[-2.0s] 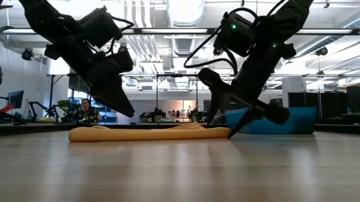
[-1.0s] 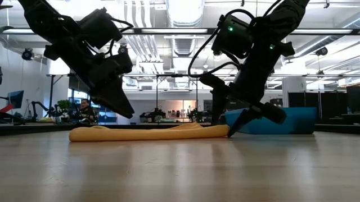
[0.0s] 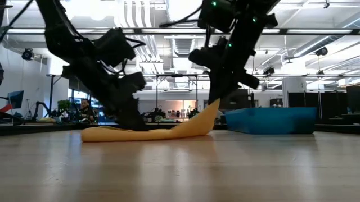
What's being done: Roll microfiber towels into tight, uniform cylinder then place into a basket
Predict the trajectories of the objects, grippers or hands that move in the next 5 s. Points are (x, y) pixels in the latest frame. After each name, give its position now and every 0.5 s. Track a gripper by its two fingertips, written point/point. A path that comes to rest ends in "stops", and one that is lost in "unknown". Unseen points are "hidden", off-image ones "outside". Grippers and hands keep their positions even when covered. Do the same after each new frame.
orange microfiber towel: (159, 131) (159, 132) (159, 132) (153, 133) (147, 134) (147, 135) (146, 135) (146, 135) (169, 130) (168, 129) (164, 130)
robot's left gripper: (141, 133)/(144, 132) (147, 133)/(150, 132) (146, 133)/(150, 132) (133, 135)/(135, 135) (127, 133)/(129, 133) (122, 136)/(122, 135) (119, 136)/(119, 137) (120, 135)/(119, 136) (125, 132)/(123, 134) (138, 125)/(139, 126) (139, 123)/(141, 125)
robot's right gripper: (212, 108)/(212, 108) (205, 125)/(205, 125) (204, 124)/(204, 124) (232, 133)/(232, 133) (193, 107)/(201, 111) (182, 128)/(187, 129) (183, 110)/(192, 116) (177, 129)/(186, 133) (188, 122)/(188, 122) (177, 126)/(177, 127) (159, 122)/(168, 125)

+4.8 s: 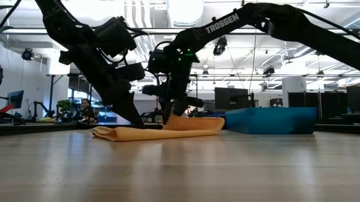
orange microfiber towel: (164, 130) (164, 130) (164, 130) (162, 131) (161, 132) (160, 132) (155, 132) (151, 132) (148, 133) stops
robot's left gripper: (139, 123)/(141, 125) (139, 123)/(141, 125) (138, 124)/(140, 126) (135, 126)/(137, 128) (133, 126)/(135, 128) (134, 123)/(136, 125) (113, 135)/(109, 138) (127, 95)/(126, 94) (138, 108)/(141, 105) (120, 138)/(111, 141) (115, 136)/(104, 139)
robot's right gripper: (166, 124)/(171, 125) (156, 112)/(164, 116) (193, 111)/(195, 113) (197, 122)/(196, 124) (197, 119)/(200, 121) (210, 112)/(216, 115) (190, 109)/(199, 113) (194, 118)/(203, 120) (195, 120)/(204, 122) (191, 130)/(198, 131) (184, 130)/(191, 132)

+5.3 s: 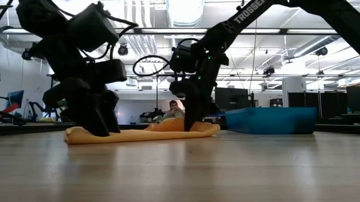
robot's left gripper: (117, 134)/(107, 139) (121, 131)/(113, 135) (123, 130)/(115, 133) (124, 130)/(118, 133) (121, 132)/(114, 136) (121, 133)/(115, 136) (130, 126)/(125, 129) (139, 100)/(145, 99) (131, 116)/(140, 122) (132, 124)/(140, 123) (134, 130)/(142, 126)
robot's right gripper: (185, 130)/(187, 131) (177, 118)/(177, 118) (159, 121)/(161, 122) (142, 105)/(154, 114) (178, 106)/(183, 110) (167, 85)/(169, 89) (207, 100)/(207, 100) (187, 108)/(187, 108) (180, 116)/(178, 116) (177, 127)/(175, 127) (174, 125)/(173, 126)

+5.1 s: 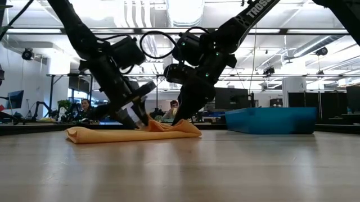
robot's left gripper: (136, 129)/(145, 125) (146, 127)/(146, 127) (151, 119)/(151, 119) (157, 118)/(159, 118) (139, 123)/(146, 120) (141, 131)/(149, 127) (141, 129)/(149, 125) (144, 126)/(152, 122) (150, 124)/(150, 124) (154, 126)/(154, 126) (152, 131)/(153, 131)
robot's right gripper: (174, 125)/(173, 126) (172, 124)/(172, 125) (177, 127)/(173, 128) (177, 128)/(174, 128) (163, 106)/(162, 108) (158, 101)/(159, 103) (159, 101)/(160, 104) (159, 102)/(161, 105) (164, 106)/(168, 106) (173, 118)/(175, 115) (164, 123)/(166, 122)

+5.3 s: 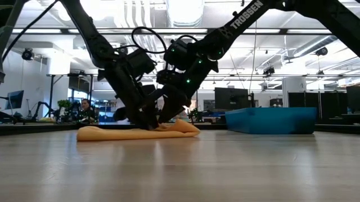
orange microfiber towel: (141, 132) (140, 132) (139, 132) (138, 132) (134, 132) (116, 133) (87, 134) (97, 134) (139, 134) (154, 134) (170, 134)
robot's left gripper: (150, 132)/(155, 131) (145, 113)/(150, 112) (139, 118)/(143, 117) (144, 134)/(147, 134) (139, 130)/(140, 131) (153, 128)/(154, 129) (127, 114)/(126, 114) (117, 83)/(118, 81) (123, 104)/(123, 102) (167, 132)/(169, 132) (170, 141)/(171, 142)
robot's right gripper: (159, 122)/(163, 121) (157, 117)/(162, 118) (169, 121)/(169, 121) (166, 129)/(166, 129) (156, 126)/(156, 126) (168, 115)/(168, 115) (160, 132)/(160, 132) (133, 128)/(133, 128) (199, 144)/(199, 144) (208, 112)/(208, 112) (190, 130)/(190, 130)

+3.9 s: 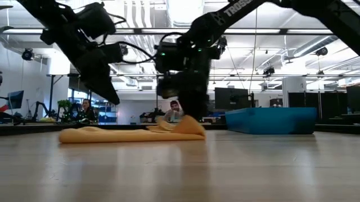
orange microfiber towel: (136, 134) (151, 134) (167, 134) (179, 134) (178, 134) (178, 134) (178, 133) (178, 133) (178, 134) (177, 133) (172, 132)
robot's left gripper: (117, 101)/(117, 99) (165, 121)/(166, 120) (169, 143)/(170, 144) (169, 140)/(171, 141) (170, 133)/(171, 134) (170, 133)/(171, 133) (170, 131)/(171, 131) (168, 133)/(169, 134) stops
robot's right gripper: (189, 147)/(189, 147) (209, 113)/(209, 113) (194, 132)/(194, 132) (183, 128)/(183, 128) (184, 119)/(187, 119) (177, 129)/(184, 127) (179, 119)/(179, 119) (172, 130)/(172, 130) (171, 129)/(177, 130) (211, 117)/(211, 116) (197, 123)/(195, 122)

